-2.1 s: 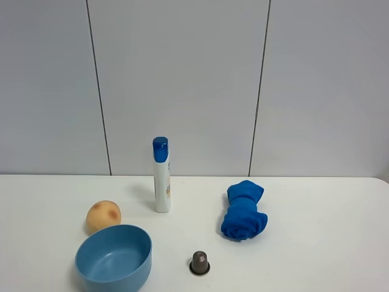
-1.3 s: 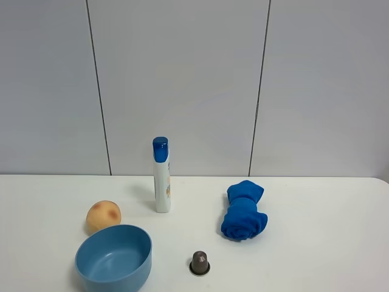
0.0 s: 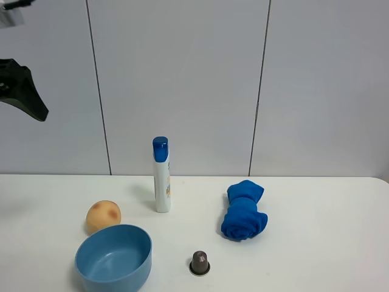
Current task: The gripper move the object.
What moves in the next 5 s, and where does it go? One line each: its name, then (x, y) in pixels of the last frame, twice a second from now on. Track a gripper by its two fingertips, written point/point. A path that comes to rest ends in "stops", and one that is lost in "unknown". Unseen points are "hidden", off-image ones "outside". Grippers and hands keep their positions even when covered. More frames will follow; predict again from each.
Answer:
tan round bun with brown spots: (103, 218) (103, 218) (103, 218) (103, 218) (103, 218) (103, 218) (102, 210) (110, 125) (174, 127) (190, 202) (191, 216)
black robot gripper: (44, 119)/(0, 119) (97, 161)/(52, 159) (104, 191)/(61, 186) (117, 207)/(75, 199) (127, 217)/(88, 208) (120, 219)/(94, 212) (111, 209)/(101, 204) (118, 126)/(108, 123) (184, 130)/(174, 126) (198, 211)/(191, 202) (197, 233)/(190, 221)

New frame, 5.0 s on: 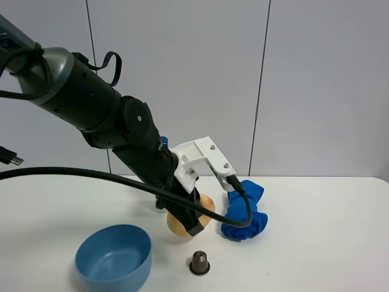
tan round bun with brown spots: (190, 215) (194, 223) (199, 228) (202, 229) stops
black robot gripper: (196, 233)/(190, 222) (202, 233)/(190, 214) (207, 232)/(192, 210) (213, 186)/(195, 168) (175, 86)/(153, 80) (86, 60)/(68, 57) outside outside outside outside outside

